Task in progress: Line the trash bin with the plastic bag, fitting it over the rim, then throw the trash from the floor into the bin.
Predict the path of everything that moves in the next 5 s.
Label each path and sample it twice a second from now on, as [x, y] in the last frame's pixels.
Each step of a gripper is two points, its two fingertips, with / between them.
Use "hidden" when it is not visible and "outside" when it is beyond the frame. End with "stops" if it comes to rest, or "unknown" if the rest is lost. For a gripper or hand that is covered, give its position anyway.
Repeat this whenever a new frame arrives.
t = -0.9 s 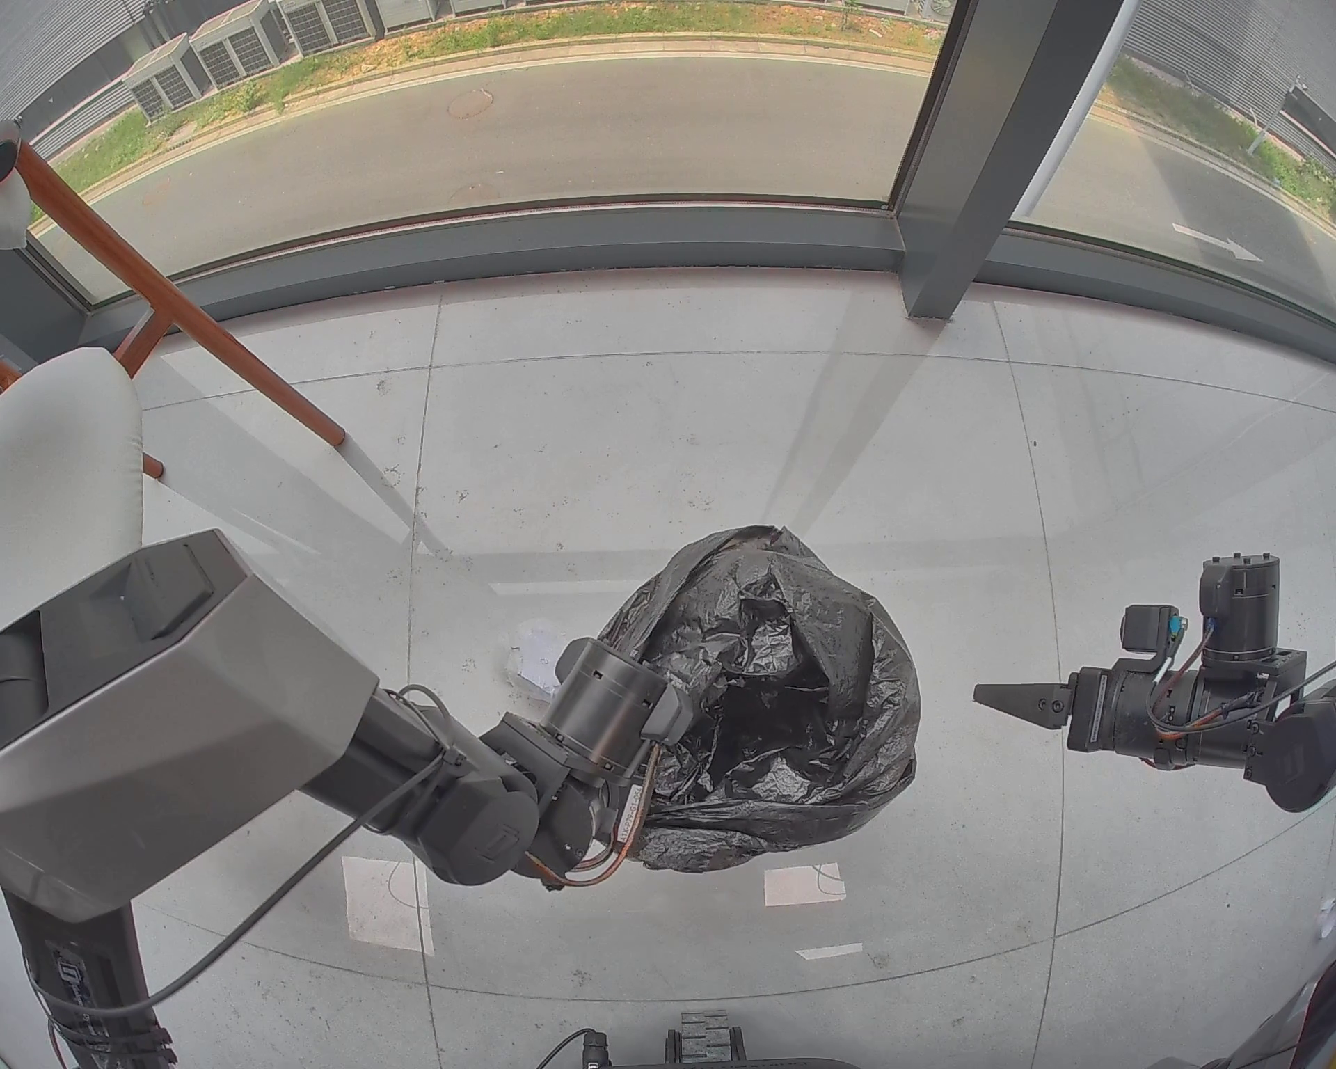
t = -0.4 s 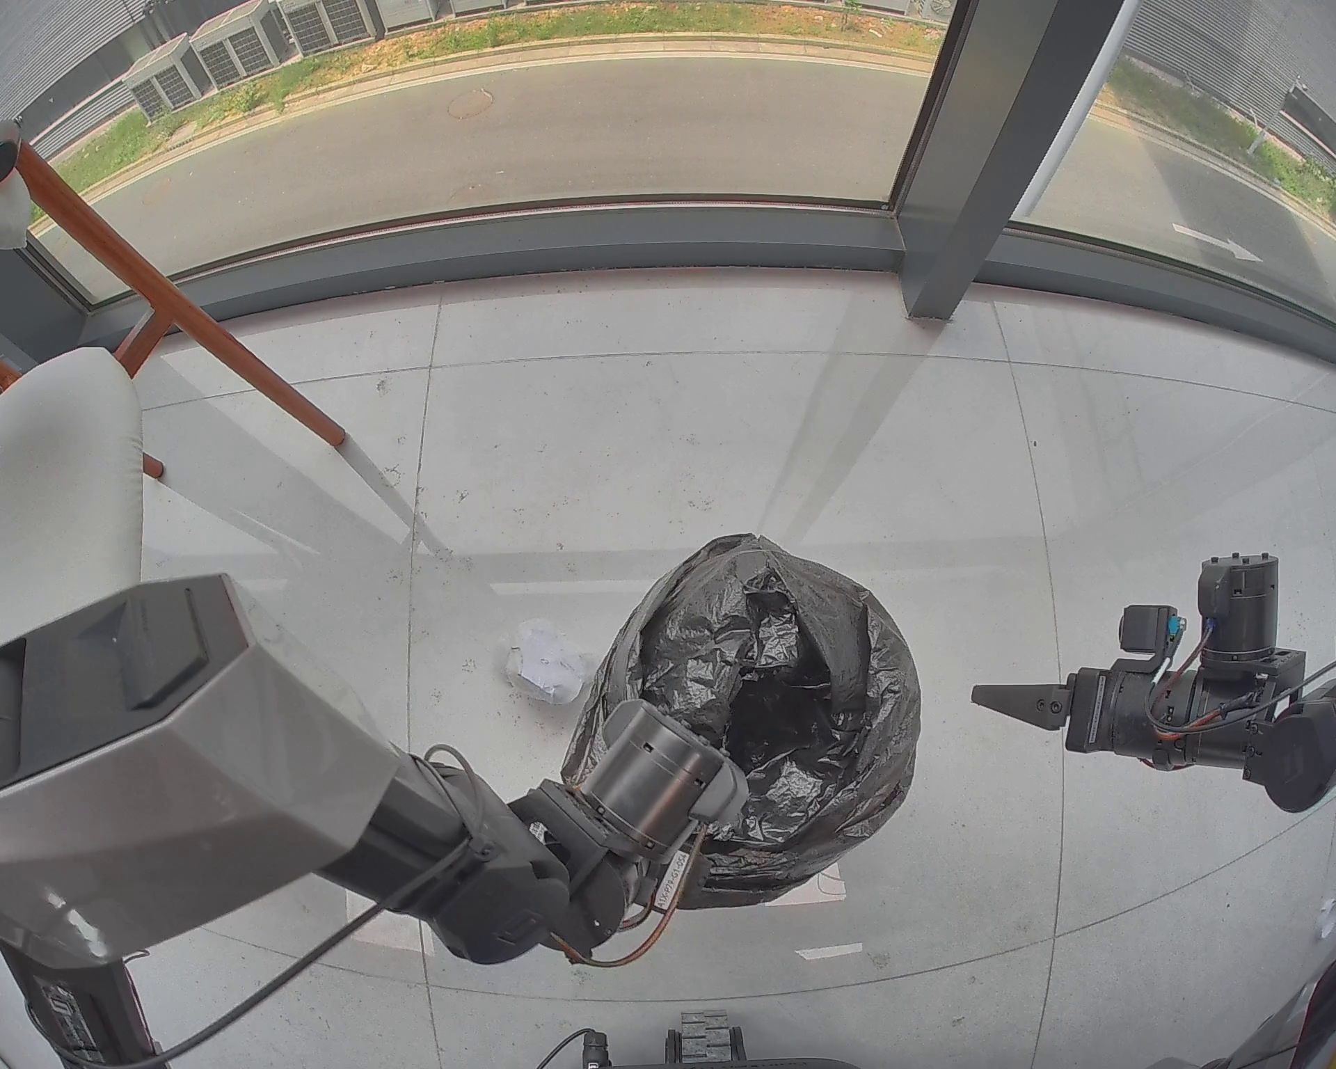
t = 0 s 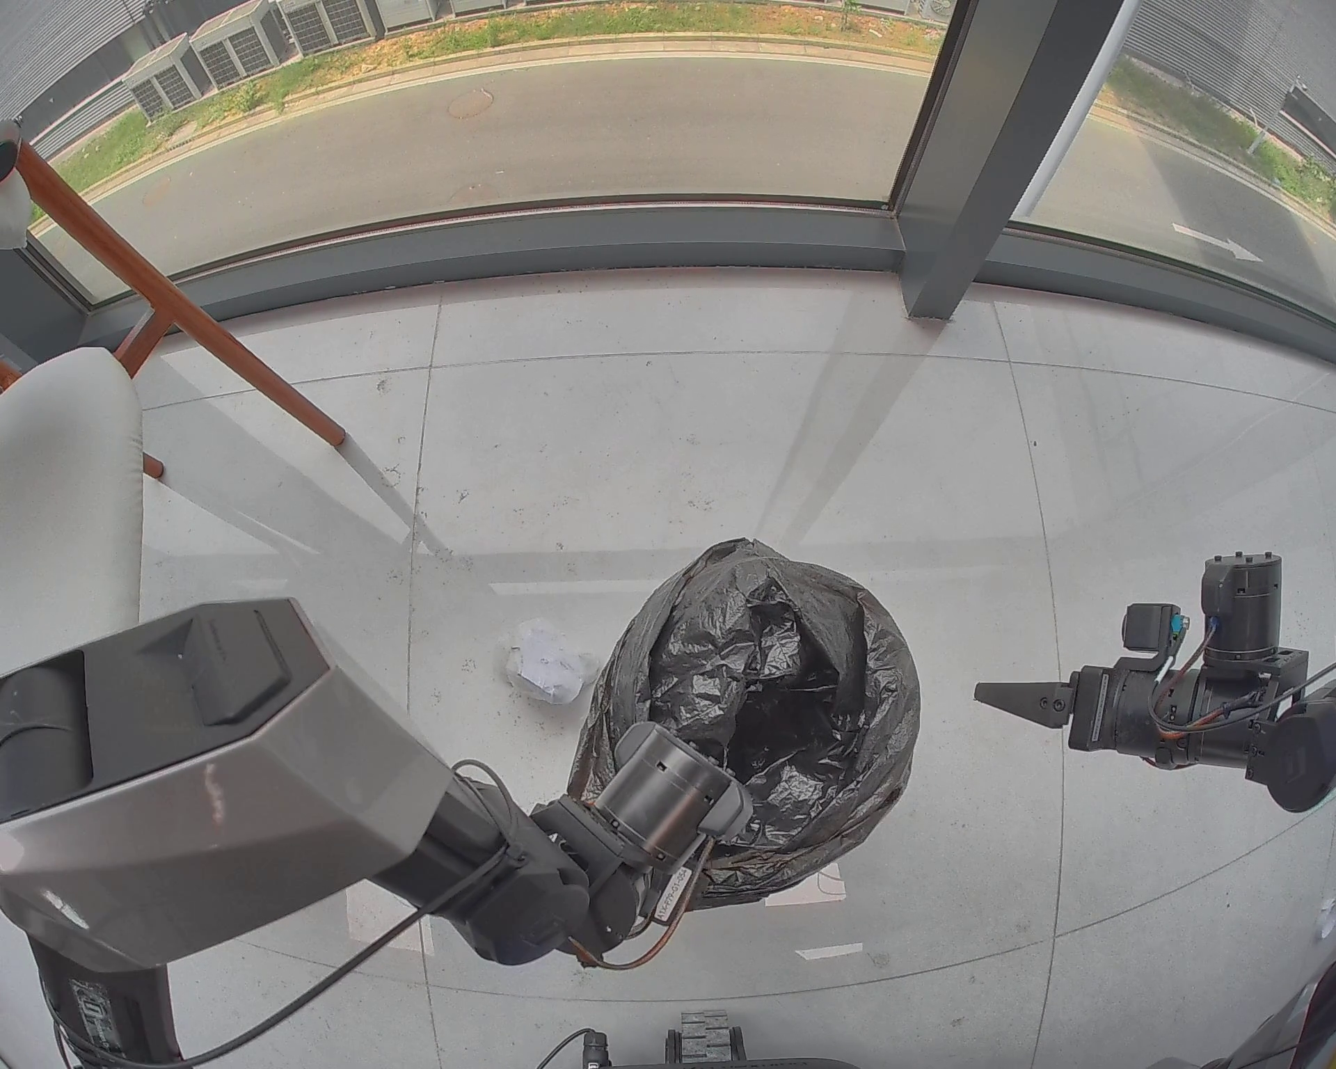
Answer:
crumpled white paper: [549, 662] [549, 662] [549, 662] [549, 662] [549, 662] [549, 662] [549, 662] [551, 662] [552, 665] [550, 673] [651, 687]
robot's left gripper: [570, 822]/[680, 872] [533, 733]/[658, 767] [421, 728]/[536, 732] [455, 734]/[556, 726] [461, 701]/[554, 696] [477, 704]/[564, 698] [489, 666]/[573, 656] [506, 633]/[589, 626] [542, 640]/[558, 639] [521, 615]/[539, 614] [652, 533]/[679, 535]
robot's right gripper: [978, 697]/[1038, 700] [986, 691]/[1046, 696] [984, 693]/[1044, 698] [991, 678]/[1050, 686] [1025, 583]/[1076, 628] [1026, 604]/[1079, 652] [1023, 608]/[1076, 655] [1026, 602]/[1078, 649] [1028, 603]/[1080, 650] [1036, 606]/[1089, 654] [1046, 617]/[1098, 665]

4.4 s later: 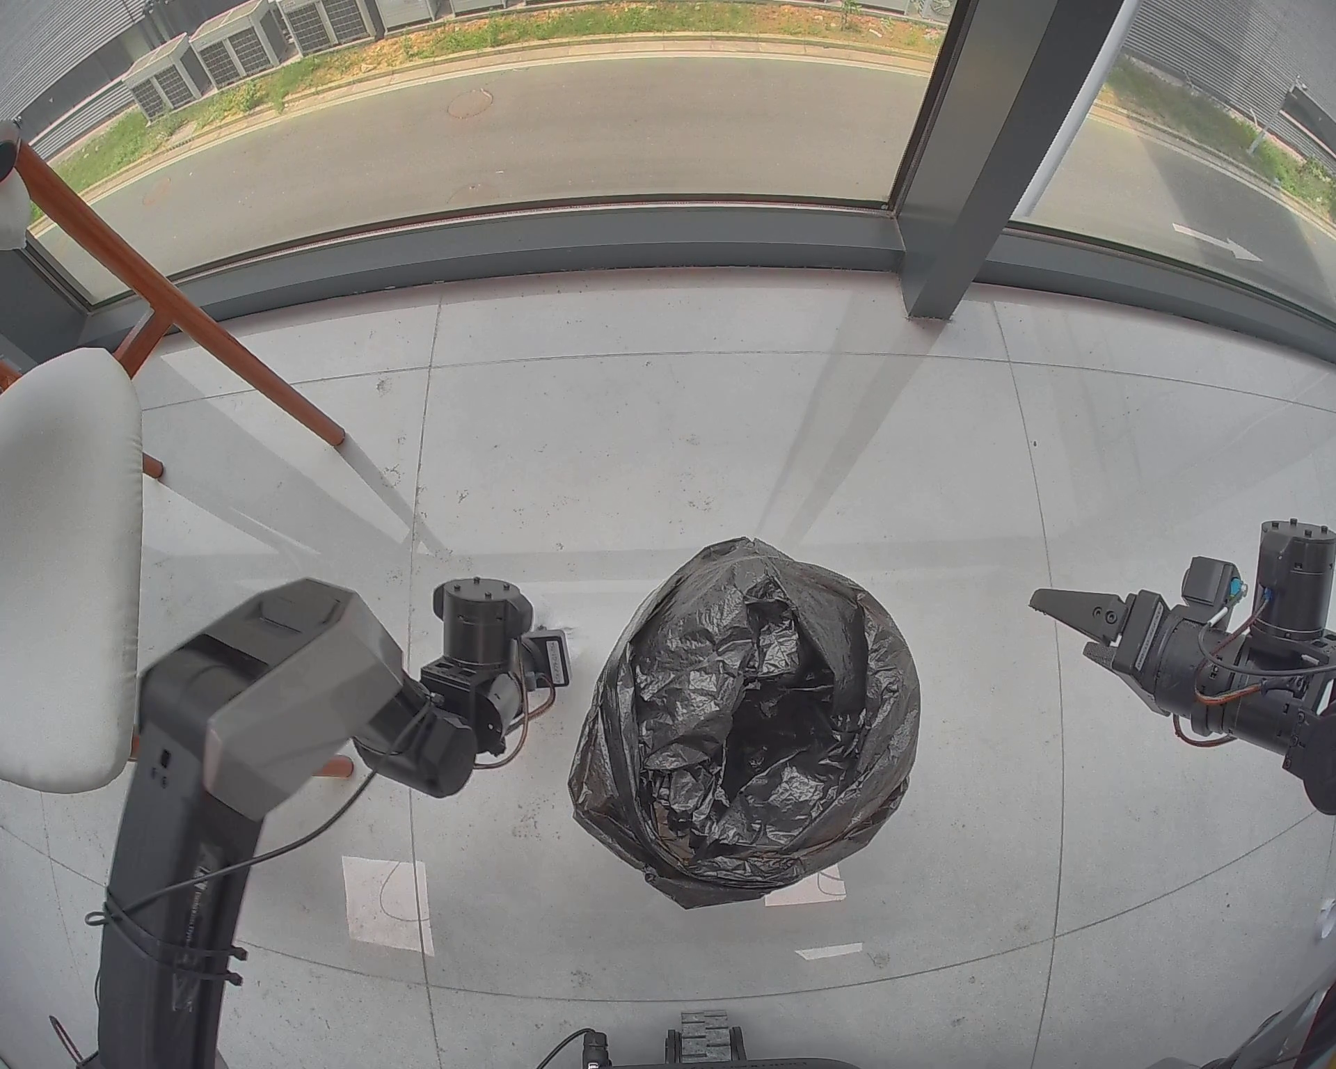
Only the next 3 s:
crumpled white paper: [530, 670] [631, 684] [732, 698] [833, 712] [785, 751] [766, 766] [766, 766]
robot's left gripper: [523, 636]/[540, 634] [602, 528]/[627, 529] [759, 590]/[789, 601] [791, 675]/[856, 708] [614, 660]/[783, 746] [146, 606]/[254, 590] [9, 810]/[83, 809]
robot's right gripper: [1034, 604]/[1086, 653] [1044, 616]/[1096, 664] [1049, 602]/[1099, 651] [1059, 579]/[1106, 633] [1112, 497]/[1153, 561] [1228, 561]/[1257, 601] [1266, 829]/[1321, 784]

